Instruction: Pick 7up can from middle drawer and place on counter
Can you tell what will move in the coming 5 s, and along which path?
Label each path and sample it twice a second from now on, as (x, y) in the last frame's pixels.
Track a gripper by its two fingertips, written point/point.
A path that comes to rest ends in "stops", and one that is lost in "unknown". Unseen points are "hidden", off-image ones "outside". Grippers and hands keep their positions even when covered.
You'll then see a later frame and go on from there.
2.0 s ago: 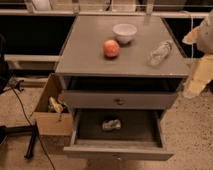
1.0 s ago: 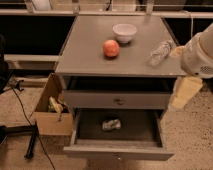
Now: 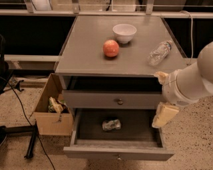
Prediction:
robot gripper with tan fingers: (154, 74)/(154, 126) (151, 81)/(150, 131) (149, 85)/(148, 133) (144, 91)/(143, 136) (136, 99)/(135, 140) (135, 103)/(133, 139) (131, 114)/(129, 134) (128, 115)/(126, 138) (124, 115)/(123, 140) (121, 115)/(119, 140) (118, 115)/(116, 138)

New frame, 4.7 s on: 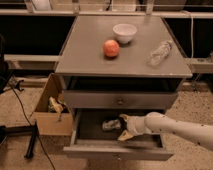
silver 7up can: (111, 125) (111, 125) (111, 125) (111, 125) (111, 125) (111, 125) (111, 126) (111, 127) (112, 127) (114, 128) (115, 128)
robot gripper with tan fingers: (119, 116)/(118, 139) (117, 115)/(115, 138) (115, 114)/(113, 136) (114, 113)/(112, 135) (114, 114)/(112, 134) (114, 116)/(112, 134) (114, 119)/(112, 131) (114, 119)/(113, 132) (115, 120)/(114, 133) (117, 120)/(116, 134) (119, 120)/(118, 135)

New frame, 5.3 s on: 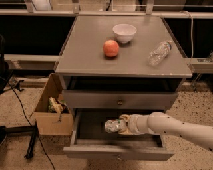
silver 7up can: (116, 126) (116, 125) (117, 122) (116, 113) (114, 104) (113, 95) (111, 86) (112, 75) (113, 64) (115, 56) (116, 54)
red apple: (111, 48) (111, 48) (111, 48) (111, 48) (111, 48) (111, 48) (111, 48) (111, 48) (111, 48) (112, 47) (113, 44)
robot gripper with tan fingers: (119, 117)/(118, 133) (119, 116)/(119, 132) (120, 113)/(120, 130) (120, 104)/(119, 122) (119, 95)/(118, 113) (118, 85)/(117, 104) (116, 75)/(115, 95) (118, 65)/(116, 84) (119, 54)/(117, 72) (121, 47)/(118, 64) (123, 46)/(119, 62)

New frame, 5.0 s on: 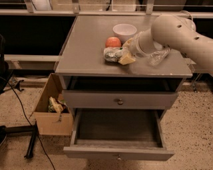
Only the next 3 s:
robot gripper with tan fingers: (123, 46)/(119, 62) (124, 46)/(119, 62) (125, 46)/(119, 62) (125, 46)/(119, 62) (125, 45)/(119, 62) (133, 35)/(118, 66) (132, 35)/(118, 66)

